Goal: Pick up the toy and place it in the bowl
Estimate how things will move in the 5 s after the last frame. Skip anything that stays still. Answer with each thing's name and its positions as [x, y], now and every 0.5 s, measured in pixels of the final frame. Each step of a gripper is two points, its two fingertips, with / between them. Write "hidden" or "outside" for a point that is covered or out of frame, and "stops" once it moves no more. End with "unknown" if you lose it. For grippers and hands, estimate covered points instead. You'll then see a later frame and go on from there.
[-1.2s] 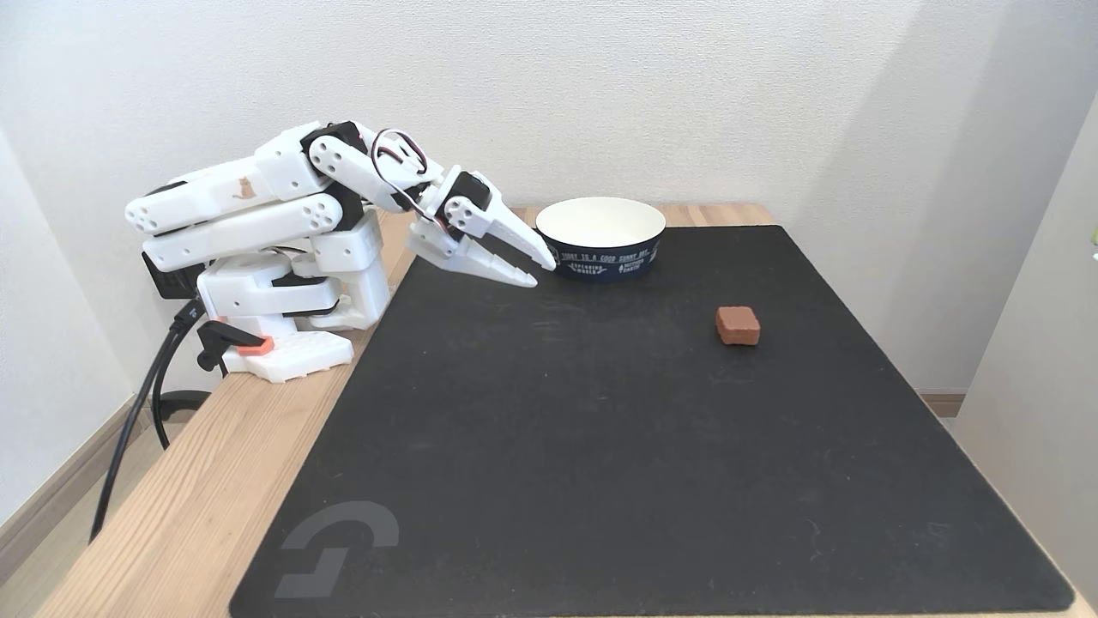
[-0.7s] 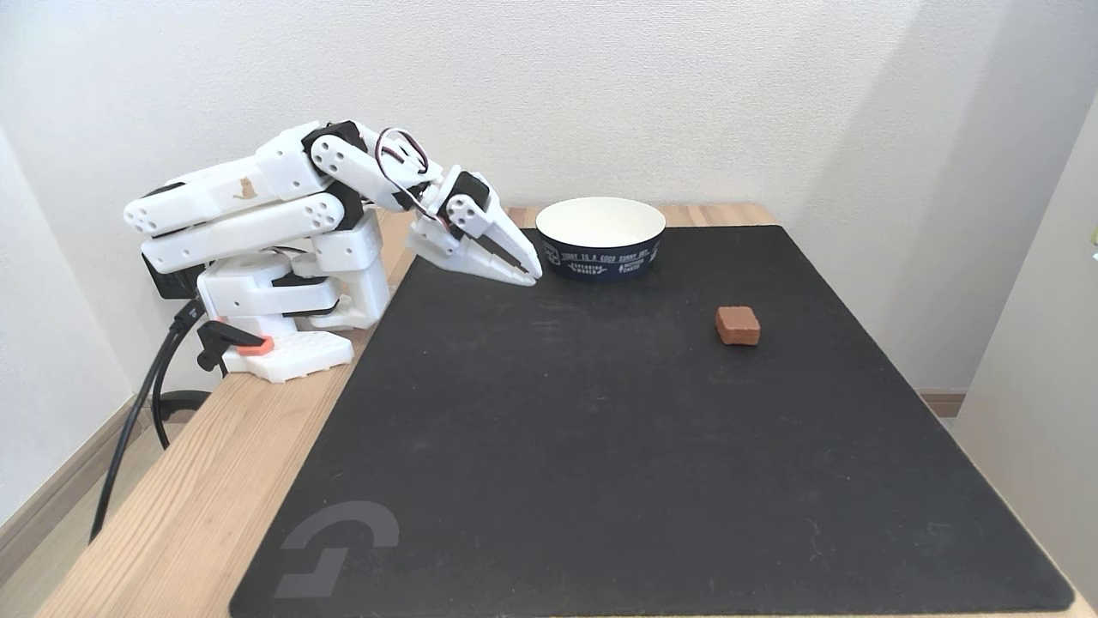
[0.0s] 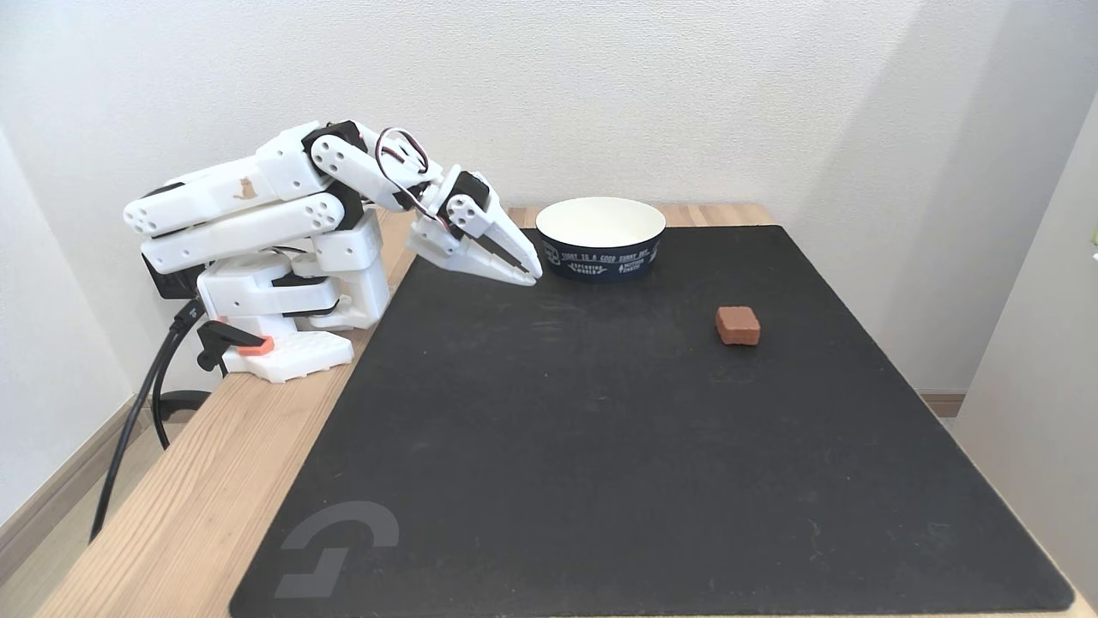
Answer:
small brown block: [738, 326] [738, 326] [738, 326] [738, 326] [738, 326] [738, 326] [733, 325] [725, 322] [717, 319] [702, 145] [636, 202]
white robot gripper: [532, 283]/[539, 275] [530, 288]/[576, 216] [594, 281]/[673, 229] [659, 273]/[769, 242] [705, 322]/[805, 284] [699, 342]/[793, 311] [699, 338]/[781, 313] [699, 338]/[762, 322] [700, 338]/[743, 331] [692, 172]/[732, 149] [625, 222]/[662, 209]

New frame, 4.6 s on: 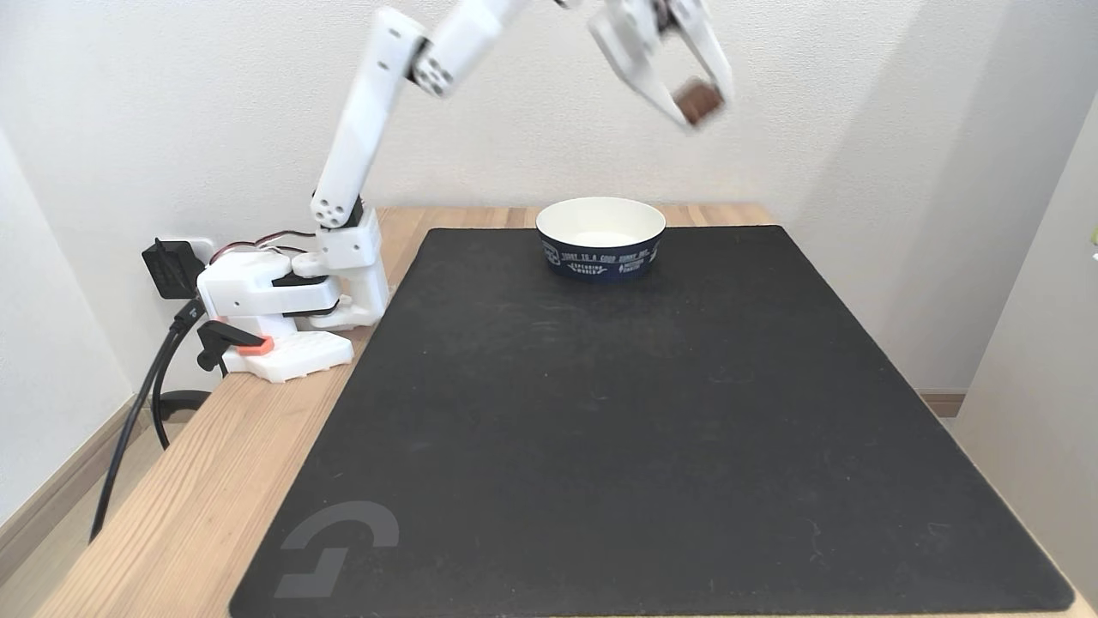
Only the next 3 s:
small brown block: [698, 101] [621, 227] [618, 238] [616, 247] stops
white robot gripper: [690, 130]/[729, 103] [609, 245]/[645, 235] [636, 204]/[667, 191] [640, 185]/[666, 170] [562, 249]/[580, 239] [518, 299]/[530, 288] [518, 300]/[530, 288]

